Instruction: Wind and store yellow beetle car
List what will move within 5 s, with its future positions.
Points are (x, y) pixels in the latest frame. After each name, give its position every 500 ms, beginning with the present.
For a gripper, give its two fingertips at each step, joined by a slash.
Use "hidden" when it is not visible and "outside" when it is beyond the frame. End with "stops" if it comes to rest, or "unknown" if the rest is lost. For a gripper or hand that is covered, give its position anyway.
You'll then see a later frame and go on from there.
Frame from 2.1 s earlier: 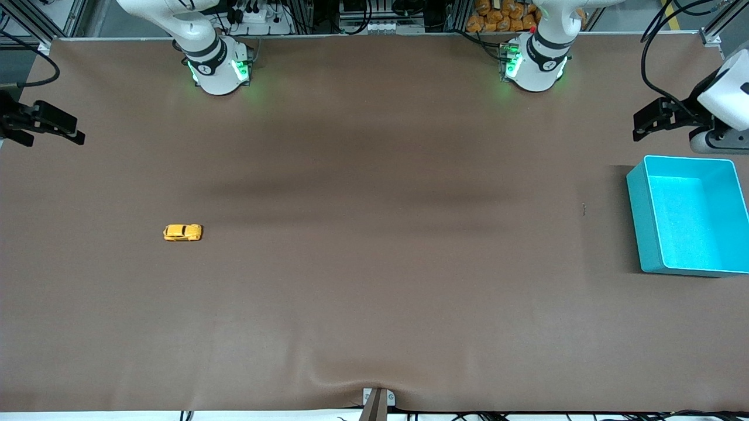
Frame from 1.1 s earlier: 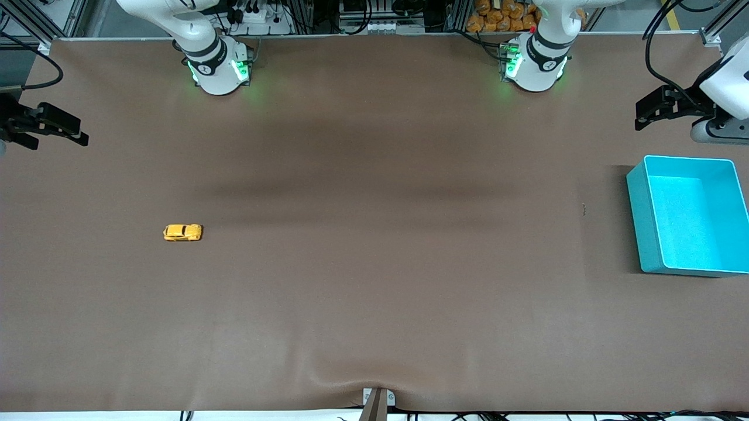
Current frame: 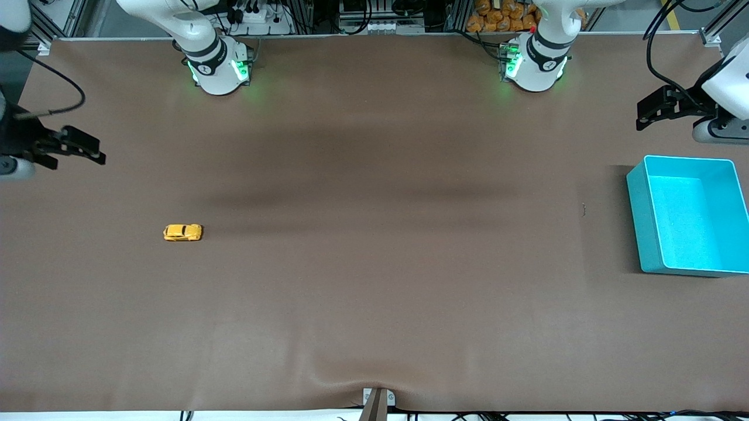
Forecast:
robot's right gripper: (59, 165)/(103, 160) (83, 187)/(124, 179) (110, 214)/(146, 194) (135, 245)/(153, 212) (161, 246)/(166, 214) (170, 247)/(172, 216) (172, 244)/(174, 220) (175, 243)/(177, 226) (176, 241)/(177, 228) (175, 241)/(176, 228) (166, 241)/(167, 228)

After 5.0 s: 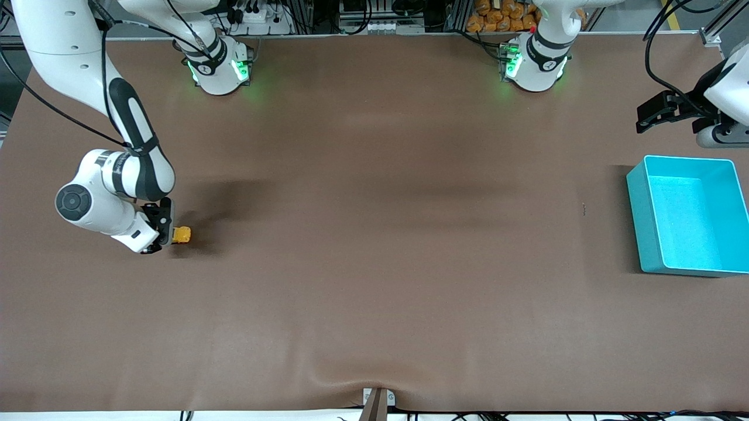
yellow beetle toy car: (172, 235) (161, 235) (150, 235) (141, 235) (131, 235) (122, 235) (113, 234) (112, 234) (114, 234) (115, 234) (203, 232)
robot's right gripper: (165, 241)/(166, 228) (154, 241)/(155, 228) (142, 242)/(143, 228) (131, 241)/(132, 228) (122, 241)/(123, 228) (112, 241)/(114, 228) (103, 241)/(105, 227) (99, 240)/(101, 227) (97, 240)/(99, 226) (97, 240)/(99, 226) (91, 247)/(94, 217)

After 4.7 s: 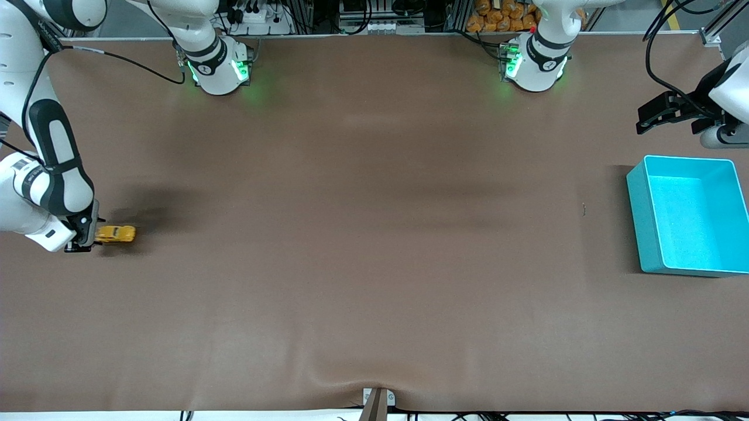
yellow beetle toy car: (116, 234) (245, 231) (415, 221) (558, 207) (610, 200) stops
robot's left gripper: (641, 129)/(691, 129) (641, 129)/(691, 129) (645, 130)/(695, 129) (644, 130)/(694, 129) (637, 133)/(686, 130) (617, 171)/(651, 151) (616, 192)/(634, 165) (617, 209)/(622, 179) (616, 215)/(620, 186) (618, 211)/(621, 183) (618, 210)/(620, 182)
robot's right gripper: (98, 243)/(101, 222) (91, 246)/(95, 216) (66, 245)/(74, 212) (13, 245)/(36, 208) outside/(6, 190) outside/(19, 174) (3, 166)/(53, 146) (54, 145)/(100, 134) (68, 141)/(111, 135) (53, 142)/(99, 139) (51, 145)/(98, 142)

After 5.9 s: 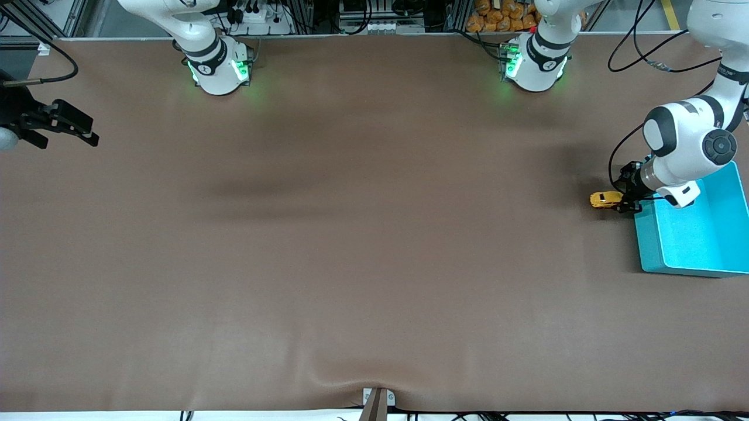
yellow beetle toy car: (610, 200) (610, 199) (606, 198) (610, 194) (631, 183) (697, 169) (699, 188) (694, 200) (683, 206) (681, 207) (677, 208)
robot's left gripper: (616, 207)/(616, 185) (616, 204)/(616, 192) (617, 204)/(617, 192) (605, 201)/(608, 189) (634, 188)/(642, 177) (698, 171)/(712, 165) (696, 190)/(710, 186) (693, 201)/(707, 198) (681, 208)/(694, 206) (678, 208)/(691, 206) (675, 209)/(692, 207)

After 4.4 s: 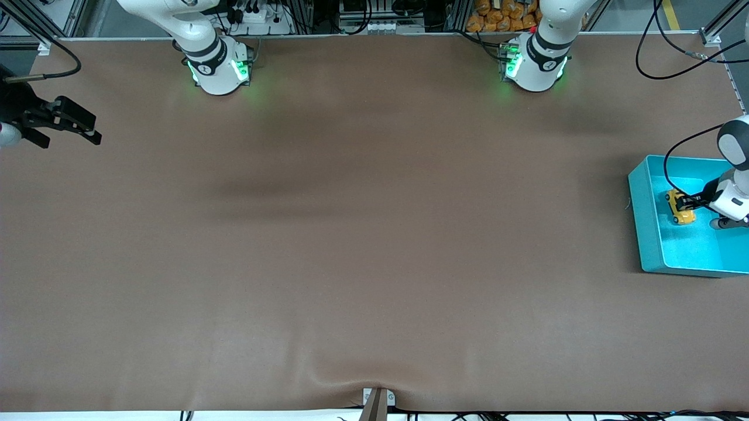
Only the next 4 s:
robot's left gripper: (679, 208)/(692, 206) (676, 209)/(691, 207) (680, 215)/(713, 210) (707, 217)/(745, 212) (720, 206)/outside (727, 170)/outside (663, 139)/(719, 140) (632, 129)/(685, 131) (626, 123)/(678, 125)

